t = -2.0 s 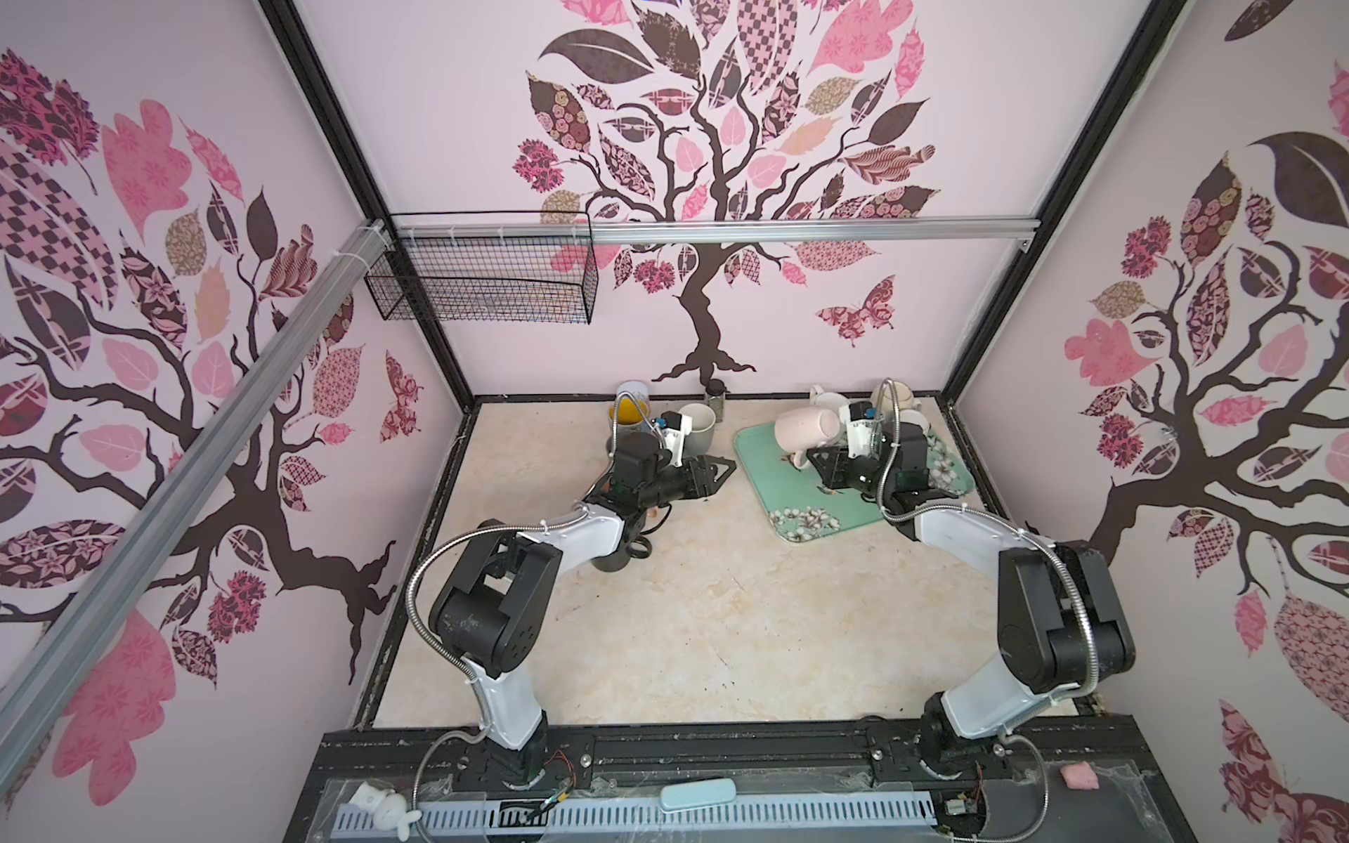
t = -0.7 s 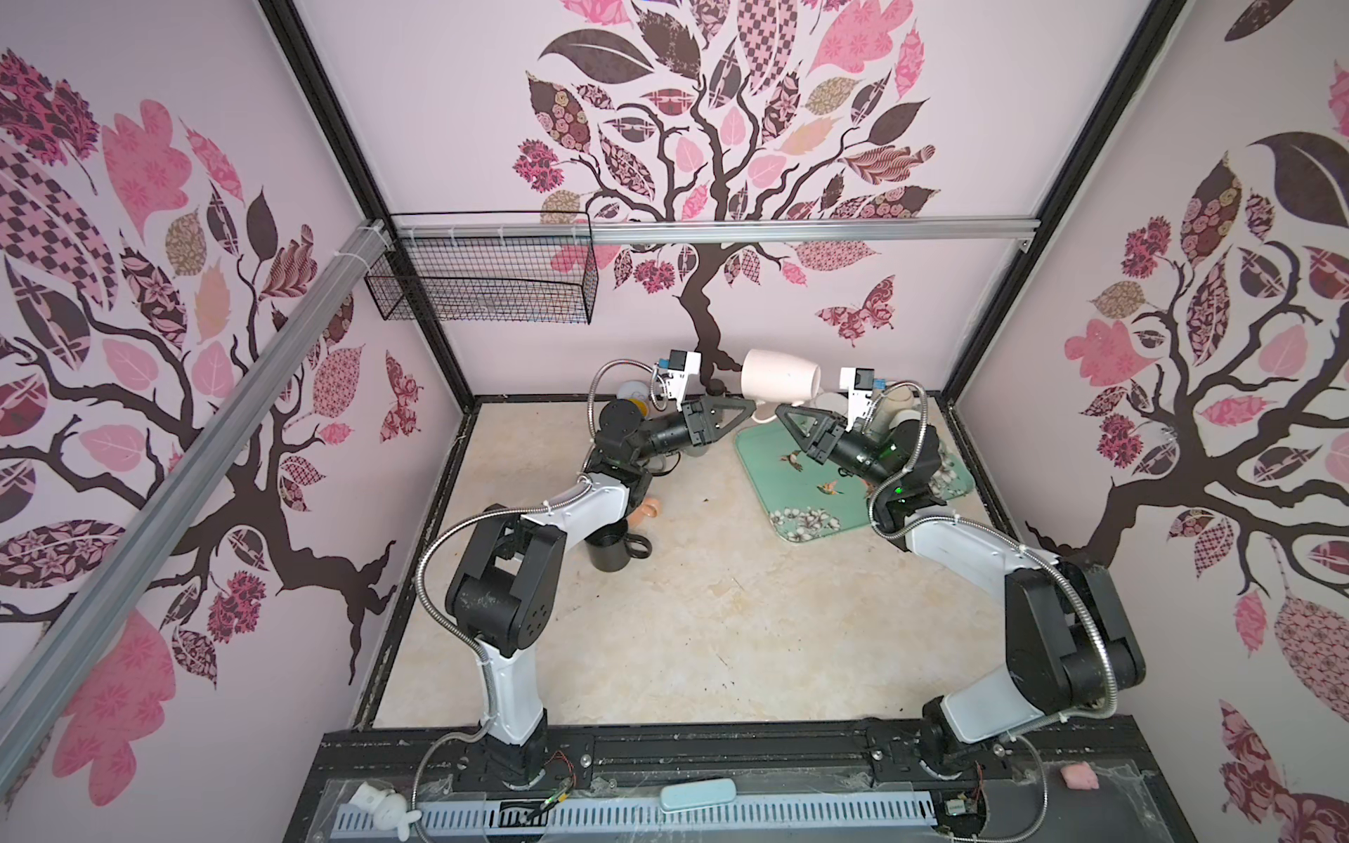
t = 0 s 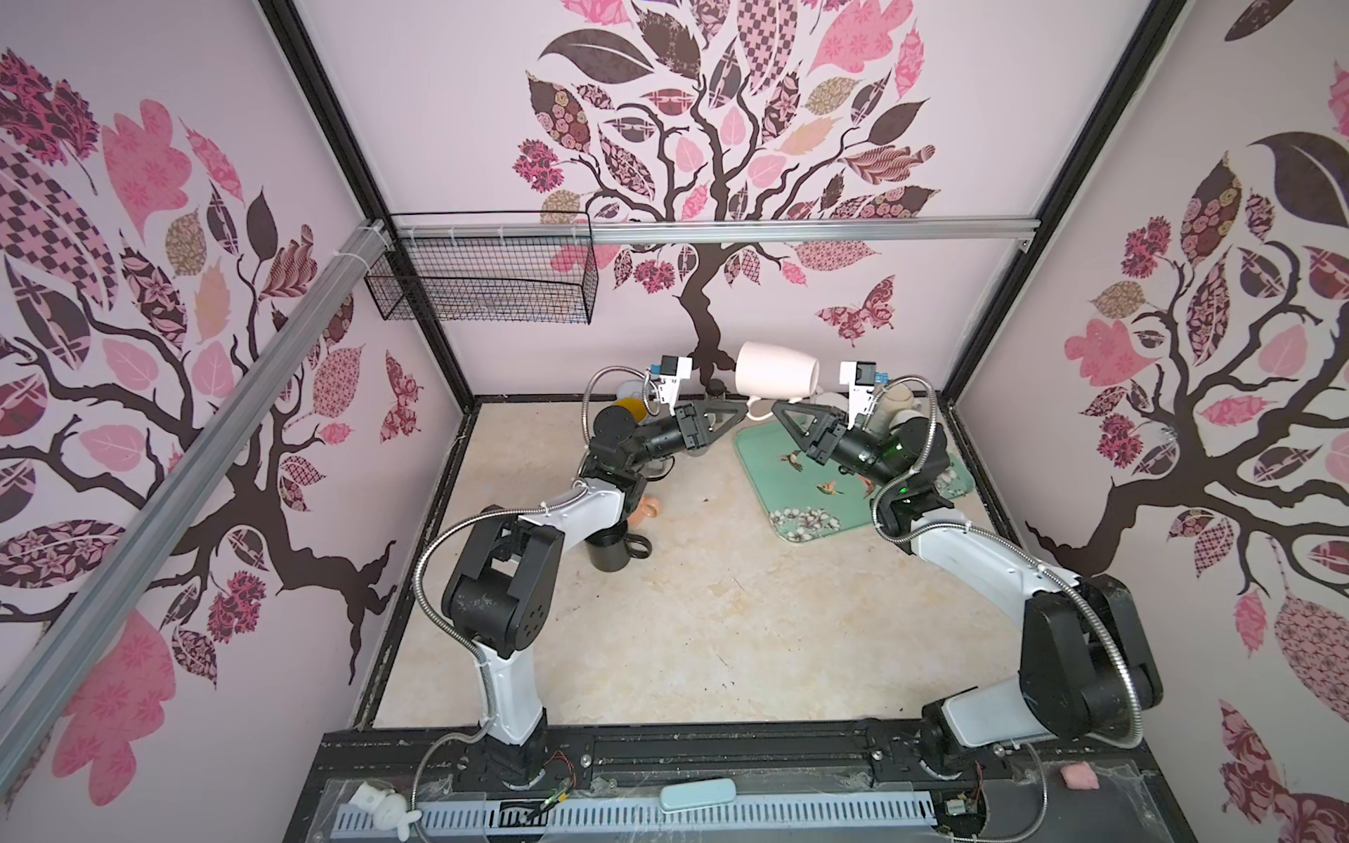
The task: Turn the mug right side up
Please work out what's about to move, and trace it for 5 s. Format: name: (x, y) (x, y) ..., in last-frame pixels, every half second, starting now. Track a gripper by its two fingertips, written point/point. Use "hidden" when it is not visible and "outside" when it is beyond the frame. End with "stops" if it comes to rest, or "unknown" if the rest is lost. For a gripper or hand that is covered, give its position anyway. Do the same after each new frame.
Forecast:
pale pink mug: (776, 375) (771, 371) (754, 401) (730, 434) (717, 452) (712, 455) stops
left gripper: (748, 411)/(744, 403) (763, 409)/(759, 403) (745, 432)/(741, 425) (715, 456)/(711, 452) (696, 468)/(692, 464) (692, 470)/(688, 466) (691, 470)/(687, 466) (690, 468)/(677, 462) (689, 451)/(674, 446) (713, 440)/(698, 434) (742, 431)/(727, 424)
right gripper: (771, 409)/(776, 403) (767, 407)/(774, 400) (781, 424)/(788, 414) (816, 426)/(826, 416) (829, 421)/(841, 412) (828, 417)/(842, 408) (826, 415)/(841, 407) (825, 417)/(839, 408) (819, 399)/(832, 390) (816, 392)/(827, 384) (813, 390)/(823, 383)

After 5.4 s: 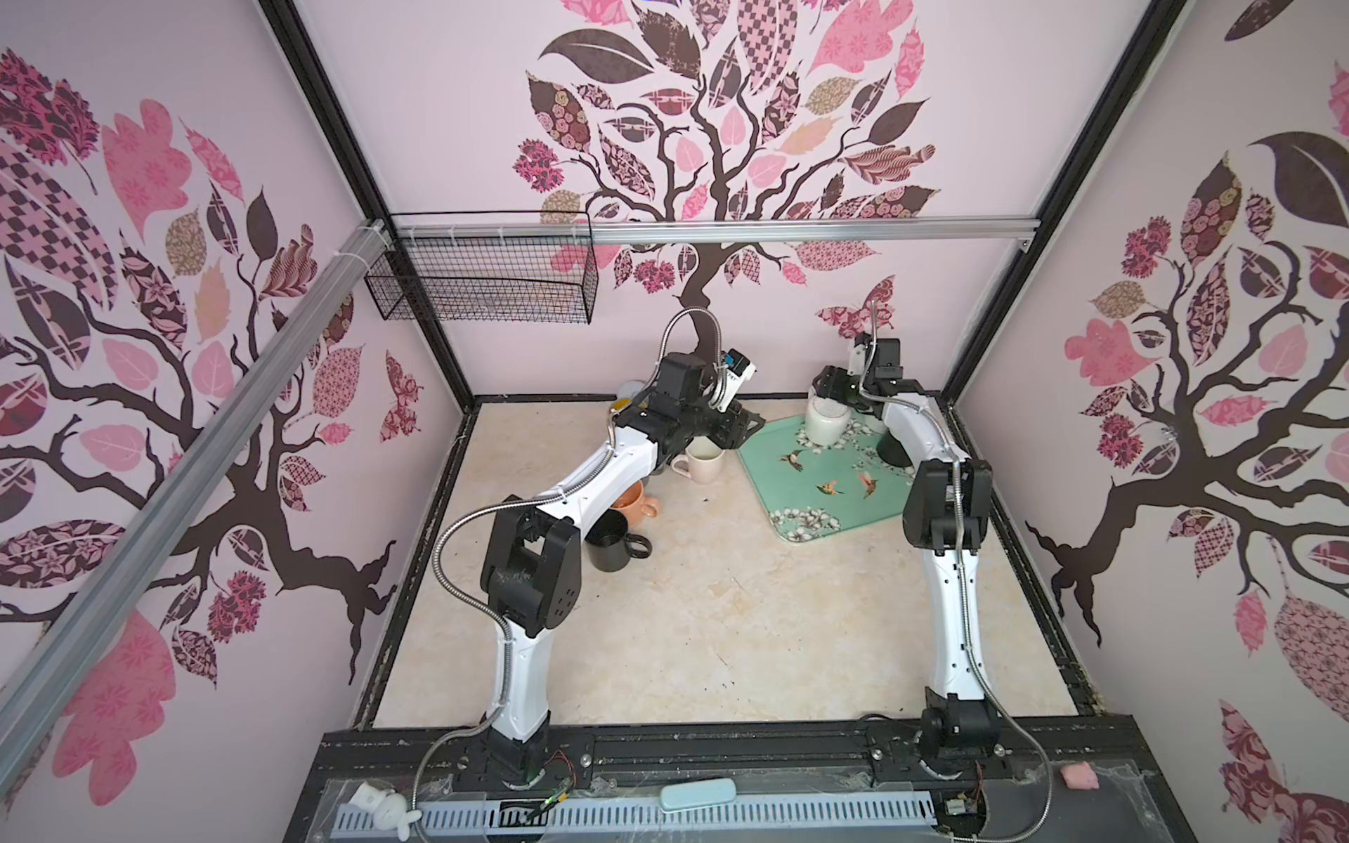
white mug: (826, 419) (821, 453) (815, 486) (810, 499) (807, 505) (807, 504) (807, 504) (807, 504) (807, 504) (802, 497) (795, 491)
left gripper: (765, 424)/(750, 415) (782, 454)/(769, 446) (800, 485)/(787, 476) (794, 501)/(783, 491) (787, 511)/(778, 500) (798, 521)/(793, 509) (807, 561)/(812, 546) (814, 561)/(819, 547) (800, 535)/(800, 520) (794, 516)/(793, 502) (786, 499)/(783, 485)
right gripper: (812, 388)/(820, 381) (816, 423)/(825, 416) (821, 459)/(829, 450) (813, 469)/(821, 459) (801, 471)/(810, 460) (796, 461)/(804, 452) (805, 438)/(814, 430) (808, 460)/(814, 452) (817, 481)/(823, 473) (821, 491)/(828, 481) (816, 502)/(821, 490)

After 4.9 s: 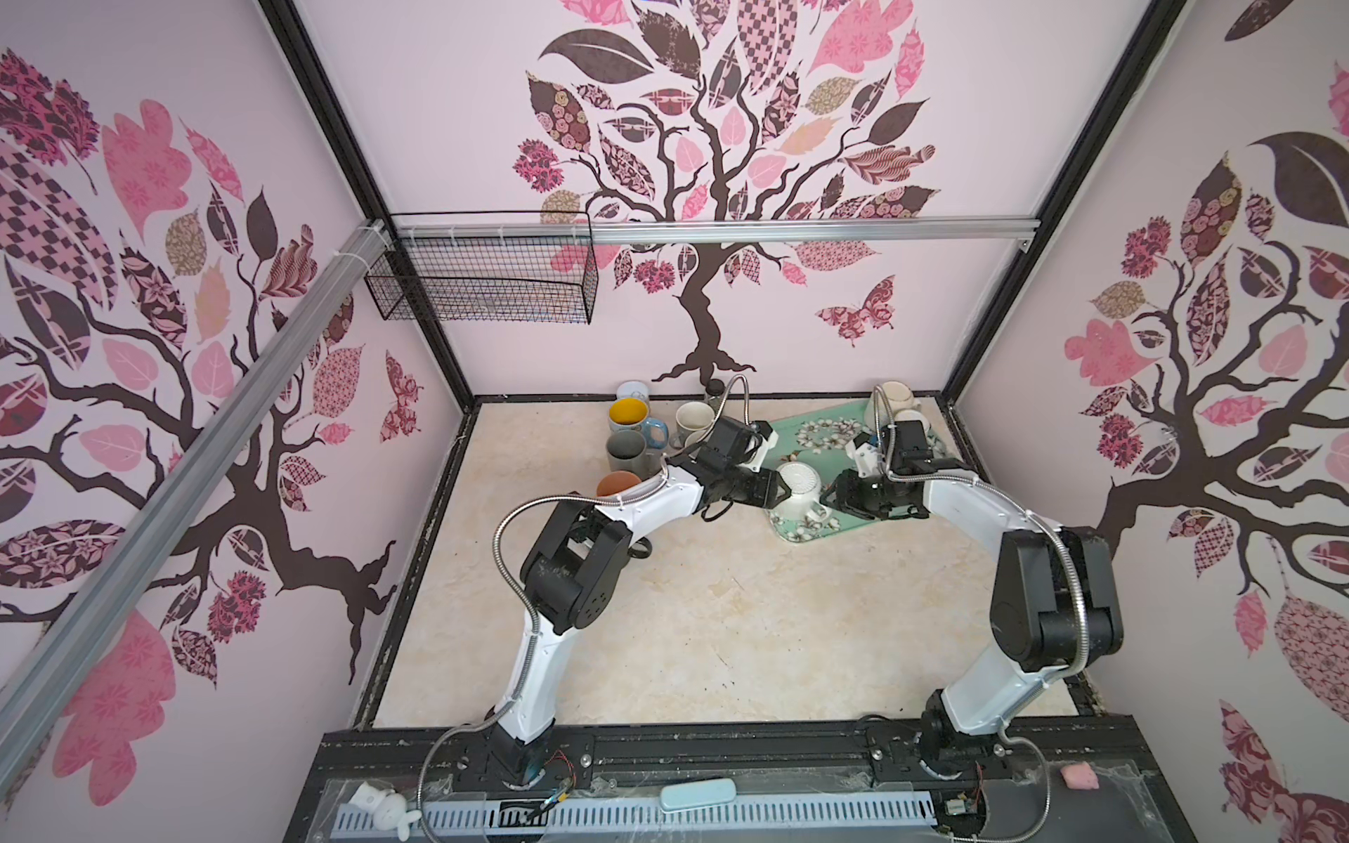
white mug: (795, 491) (795, 491) (795, 491) (796, 488) (801, 484) (802, 478) (796, 457) (780, 432) (760, 402) (752, 398) (745, 395)
left gripper: (788, 499)/(784, 485) (773, 507)/(775, 494) (762, 524)/(766, 509) (760, 526)/(764, 511) (750, 518)/(753, 504) (730, 502)/(734, 488) (725, 494)/(731, 478) (737, 481)/(743, 465) (750, 471)/(757, 452) (747, 452)/(754, 433) (743, 436)/(749, 420)
right gripper: (820, 502)/(826, 491) (810, 502)/(813, 489) (813, 505)/(813, 493) (811, 507)/(809, 498) (813, 506)/(810, 498) (814, 500)/(811, 491) (801, 477)/(803, 469) (787, 453)/(791, 446) (773, 426)/(777, 419) (768, 423)/(772, 417) (760, 424)/(766, 417)

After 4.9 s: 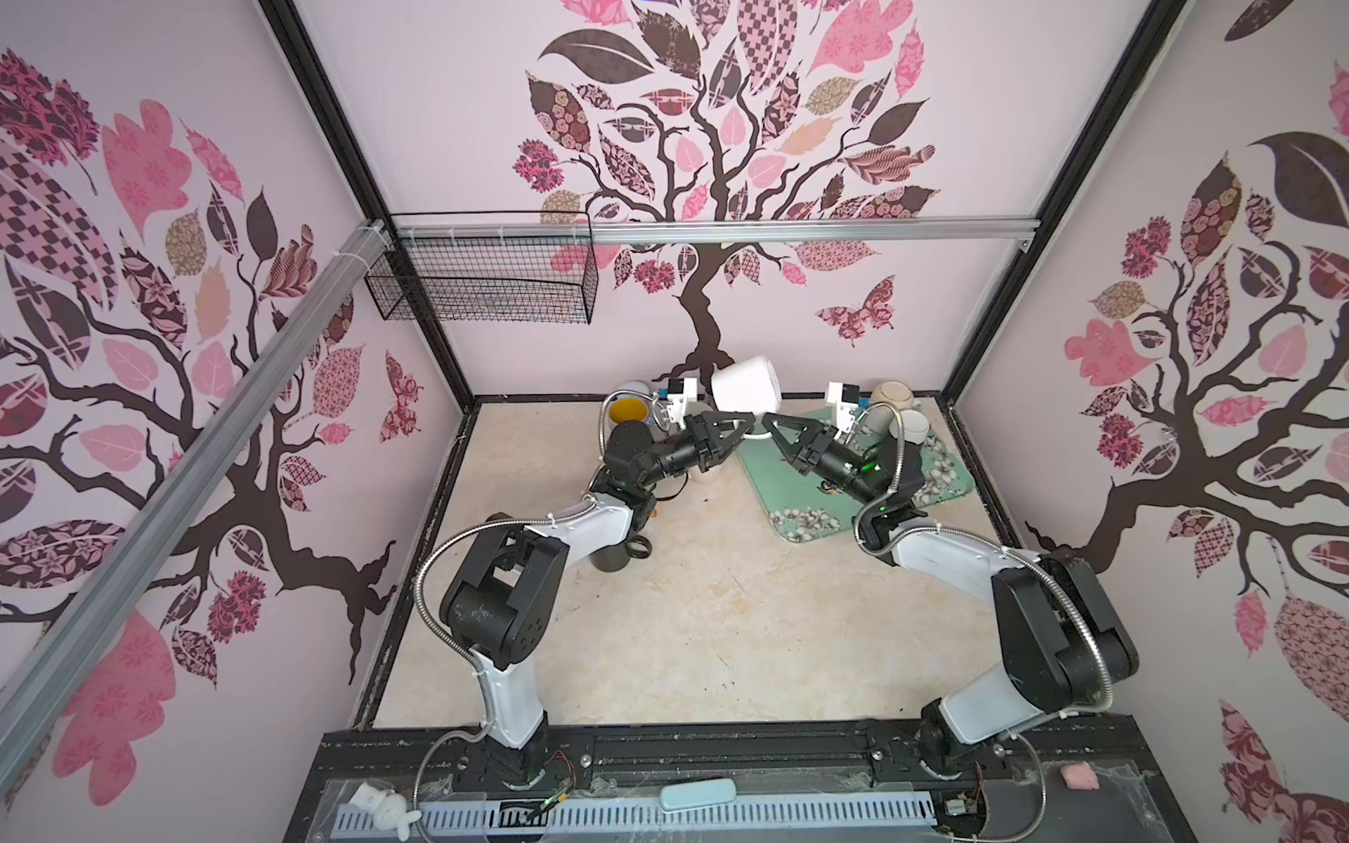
white mug: (746, 394) (742, 400) (736, 430) (723, 462) (719, 496) (711, 506) (706, 498) stops
left gripper: (744, 436)/(752, 417) (738, 436)/(736, 430) (727, 457)/(723, 451) (705, 489)/(701, 482) (696, 512)/(691, 505) (686, 516)/(682, 510) (680, 506)/(676, 500) (681, 497)/(664, 495) (687, 485)/(672, 481) (704, 493)/(694, 485) (708, 493)/(698, 485)
right gripper: (763, 421)/(767, 415) (748, 436)/(761, 426) (778, 438)/(788, 430) (829, 415)/(844, 404) (893, 415)/(903, 403) stops

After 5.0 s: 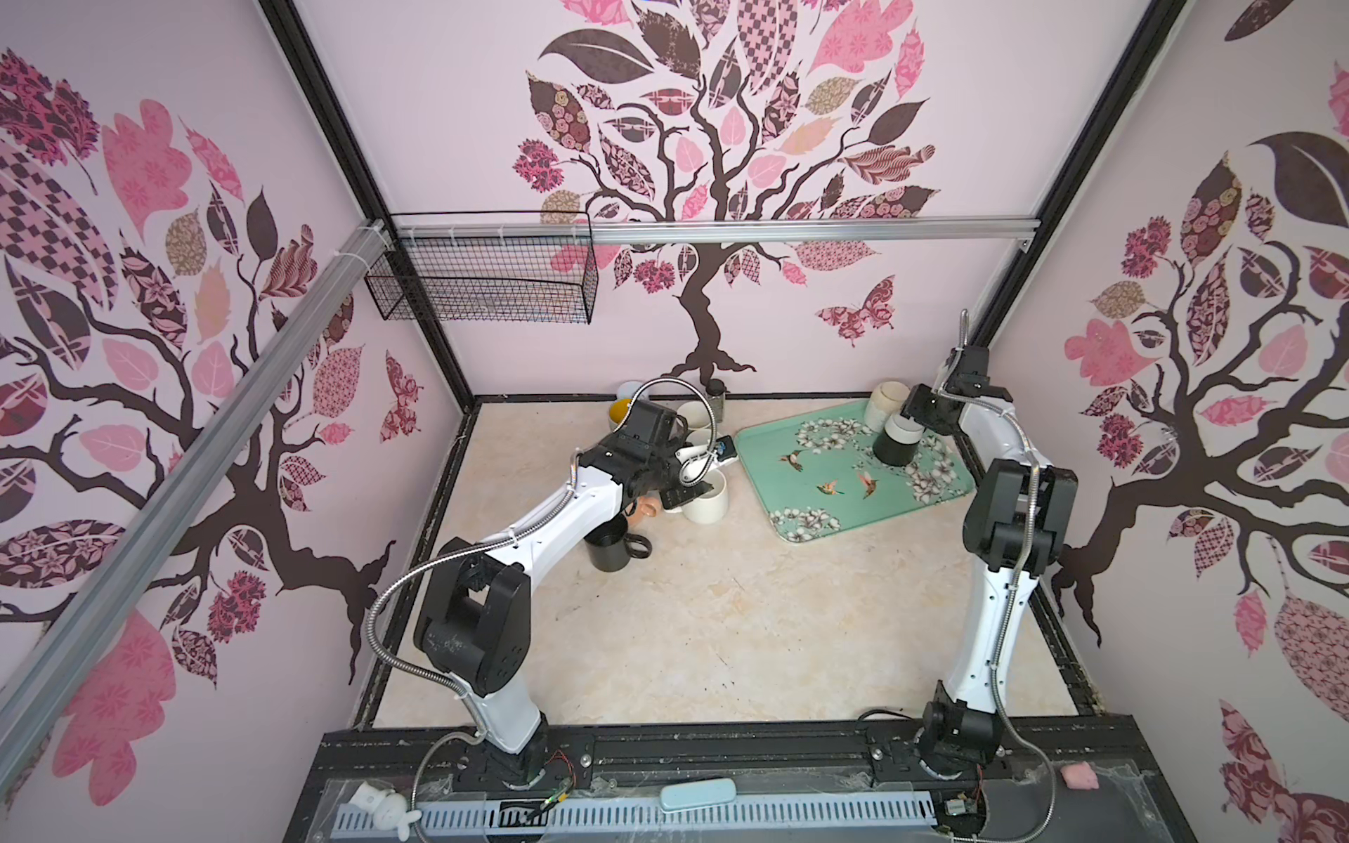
black and white mug: (898, 440) (887, 445) (849, 459) (848, 462) (839, 474) (824, 494) (798, 501) (795, 497) (793, 492) stops
left gripper: (708, 493)/(698, 485) (710, 514)/(717, 504) (738, 558)/(750, 546) (755, 578)/(768, 566) stops
right gripper: (900, 413)/(908, 403) (890, 436)/(898, 426) (862, 436)/(871, 426) (871, 407)/(881, 397) (861, 451)/(869, 441) (849, 488)/(857, 478) (820, 496)/(828, 485) (808, 503)/(811, 492) (808, 510)/(806, 500) stops

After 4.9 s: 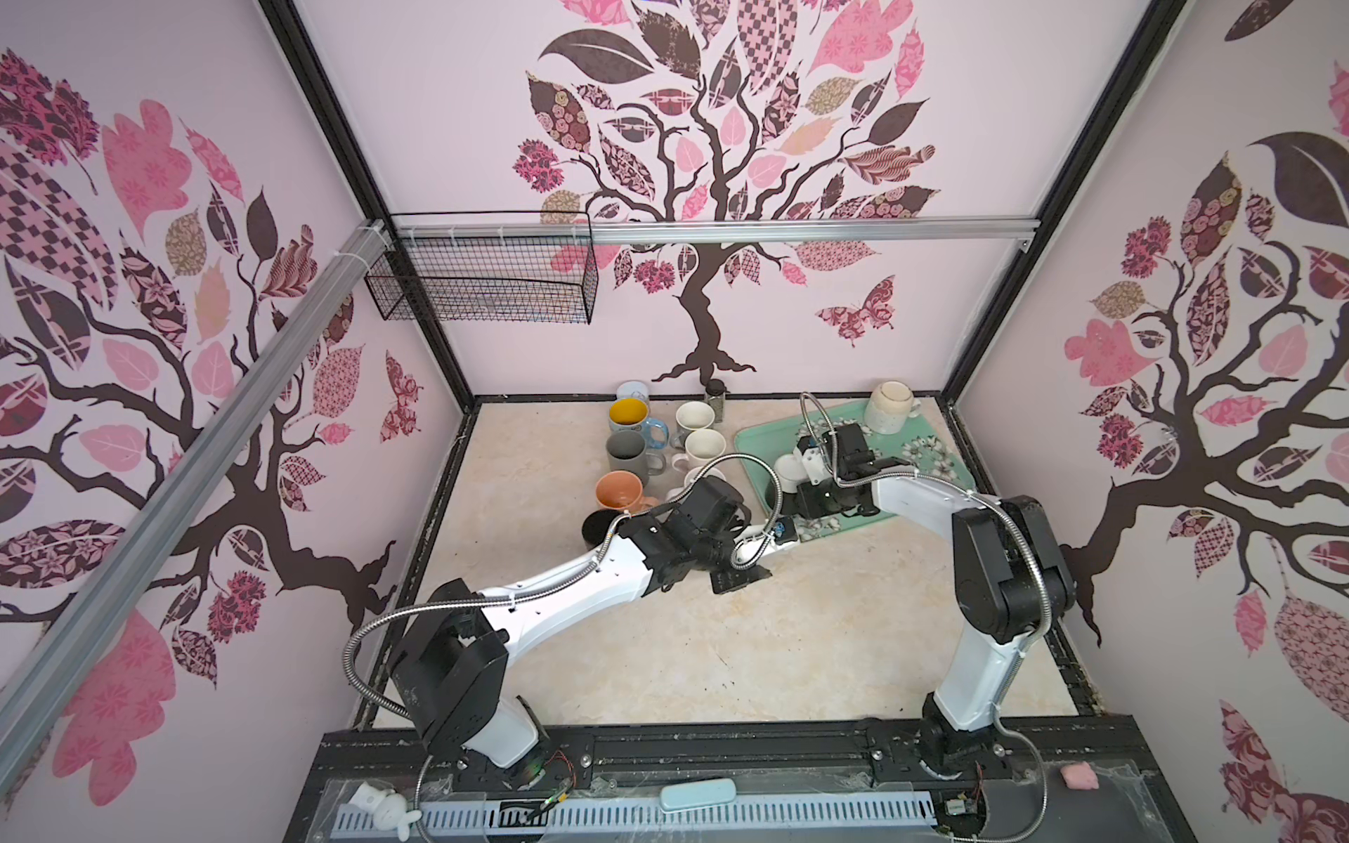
black and white mug: (793, 487) (795, 483) (795, 483) (792, 467) (789, 452) (786, 436) (741, 402) (726, 380) stops
left gripper: (757, 586)/(771, 573) (757, 586)/(771, 573) (757, 586)/(771, 573) (745, 556)/(750, 545) (734, 525)/(729, 517) (723, 495)/(708, 489) (696, 453)/(693, 438) (689, 430)/(691, 411) (701, 424)/(699, 411) (708, 422)/(704, 415) (712, 425)/(707, 420)
right gripper: (799, 510)/(799, 502) (799, 508)/(799, 499) (799, 508)/(799, 499) (796, 494)/(797, 486) (793, 480)/(796, 473) (790, 466)/(795, 459) (747, 434)/(751, 428) (729, 415)/(733, 409) (728, 412)/(732, 406) (725, 415)/(731, 407) (718, 425)/(726, 415)

